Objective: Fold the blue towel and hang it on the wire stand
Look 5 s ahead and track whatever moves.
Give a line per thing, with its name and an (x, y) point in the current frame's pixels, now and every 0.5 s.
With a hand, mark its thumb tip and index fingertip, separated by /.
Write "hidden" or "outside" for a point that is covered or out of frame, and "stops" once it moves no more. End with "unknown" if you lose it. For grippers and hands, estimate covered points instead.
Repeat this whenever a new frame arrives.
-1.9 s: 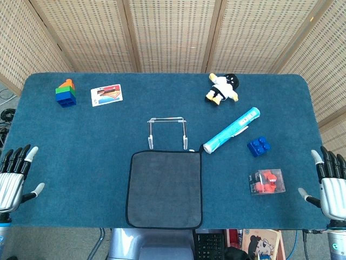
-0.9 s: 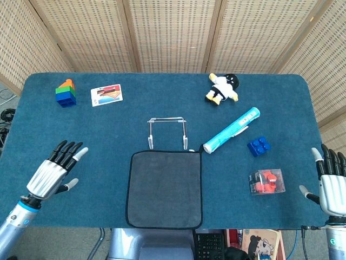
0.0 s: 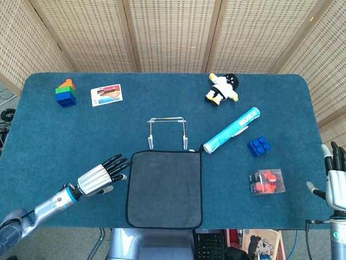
blue and grey towel: (165, 190) (165, 190) (165, 190) (165, 190) (165, 190) (165, 190) (165, 190) (159, 189) (142, 187) (128, 186) (131, 185)
left hand: (112, 187)/(126, 178) (118, 189)/(131, 181) (124, 189)/(135, 182) (129, 188)/(138, 183) (133, 187)/(139, 184) (134, 186)/(138, 184) (132, 184)/(136, 183) (125, 183)/(129, 183) (107, 182)/(110, 181) (93, 180)/(96, 179) (114, 181)/(117, 180)
right hand: (308, 183)/(323, 145) (310, 183)/(326, 145) (311, 183)/(328, 145) (313, 183)/(331, 145) (314, 183)/(333, 145) (314, 183)/(333, 145) (314, 183)/(333, 145) (313, 184)/(332, 146) (311, 184)/(329, 146) stops

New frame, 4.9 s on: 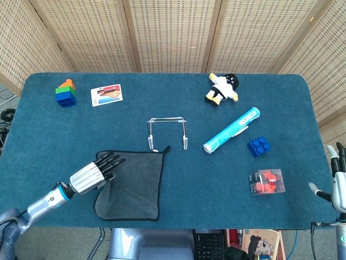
blue and grey towel: (129, 185) (137, 186) (139, 185) (142, 184) stops
left hand: (108, 180)/(111, 179) (139, 186)/(142, 185) (147, 182)/(150, 181) (153, 180)/(161, 176) (151, 182)/(172, 167) (142, 175)/(161, 158) (105, 186)/(122, 175) (116, 198)/(126, 192) (127, 207)/(132, 204) (136, 206)/(140, 204) (153, 211)/(157, 210)
right hand: (310, 184)/(328, 146) (314, 184)/(333, 146) (314, 184)/(334, 146) (315, 184)/(335, 146) (315, 185)/(336, 147) (314, 185)/(334, 147) (312, 185)/(332, 147) (314, 185)/(334, 147) (315, 185)/(336, 147) (316, 185)/(338, 147) (317, 185)/(340, 147)

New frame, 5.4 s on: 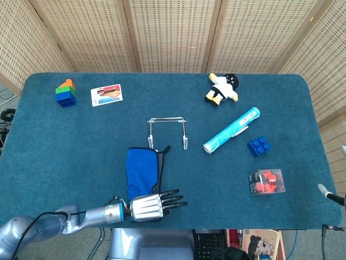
left hand: (164, 214)/(168, 213) (164, 212)/(189, 203) (154, 188)/(176, 171) (127, 157)/(136, 130) (117, 153)/(120, 130) (124, 155)/(126, 136) (128, 157)/(130, 140) (131, 157)/(132, 142) (131, 156)/(132, 142) (132, 158)/(134, 145) (133, 160)/(134, 151)
right hand: (319, 185)/(342, 147) (319, 185)/(343, 147) (317, 185)/(340, 147) (313, 186)/(334, 147) stops

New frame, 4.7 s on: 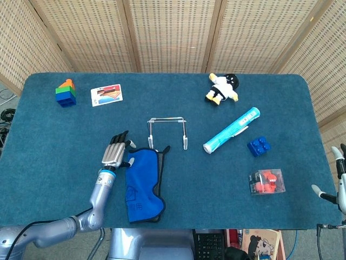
blue and grey towel: (144, 185) (144, 186) (144, 186) (143, 187) (145, 186) (149, 181) (148, 155) (132, 131) (135, 99) (160, 95) (174, 106)
left hand: (134, 159)/(135, 147) (133, 160)/(133, 153) (132, 162)/(131, 158) (131, 162)/(129, 159) (133, 162)/(130, 159) (136, 163)/(133, 160) (132, 149)/(127, 145) (119, 122)/(114, 119) (122, 90)/(117, 87) (147, 83)/(141, 80) (161, 98)/(156, 96)
right hand: (312, 186)/(332, 147) (312, 186)/(332, 147) (312, 186)/(332, 148) (312, 186)/(333, 148) (312, 187)/(334, 148) (312, 187)/(334, 148) (312, 186)/(334, 148) (312, 185)/(332, 146) (314, 184)/(334, 146) (317, 183)/(339, 145) (318, 183)/(341, 145)

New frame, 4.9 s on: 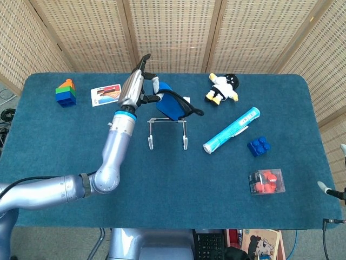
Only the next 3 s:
blue and grey towel: (175, 103) (172, 116) (169, 125) (166, 130) stops
left hand: (162, 95)/(156, 93) (158, 113)/(153, 111) (152, 129)/(147, 126) (146, 140)/(141, 137) (143, 148)/(138, 145) (143, 150)/(139, 124) (138, 153)/(136, 111)

